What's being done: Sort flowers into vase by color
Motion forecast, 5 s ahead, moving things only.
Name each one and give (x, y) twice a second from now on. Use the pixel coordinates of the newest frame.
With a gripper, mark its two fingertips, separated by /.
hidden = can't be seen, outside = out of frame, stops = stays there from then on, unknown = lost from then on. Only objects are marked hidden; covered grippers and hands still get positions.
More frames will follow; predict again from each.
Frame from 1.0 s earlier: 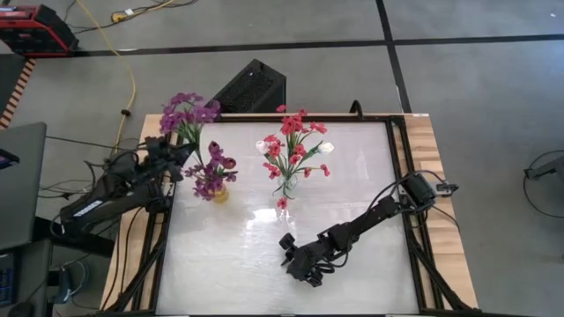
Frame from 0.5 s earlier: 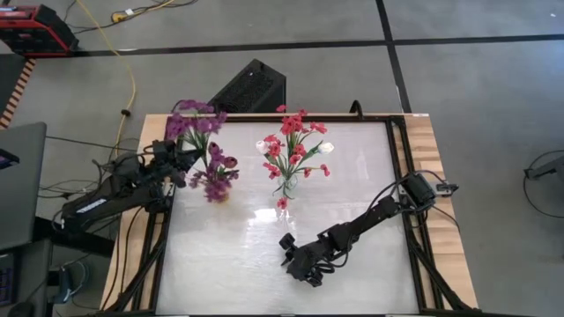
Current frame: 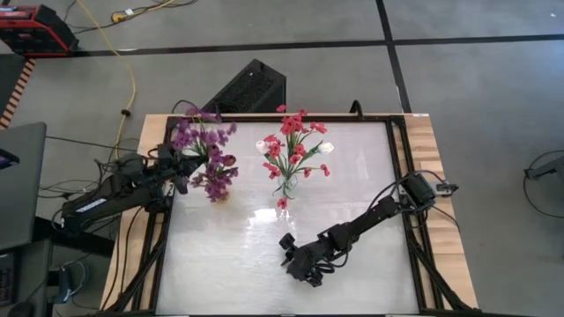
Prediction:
purple flower bunch with green leaves: (203, 142) (206, 147) (208, 150) (206, 152) stops
robot's left gripper: (206, 159)/(206, 159) (208, 165)/(208, 165) (208, 166)/(208, 166) (206, 165)/(206, 166) (200, 173)/(201, 179) (185, 188)/(186, 193) (199, 189)/(199, 189) (195, 162)/(195, 162) (187, 142)/(187, 142) (212, 155)/(212, 155) (210, 152)/(210, 152)

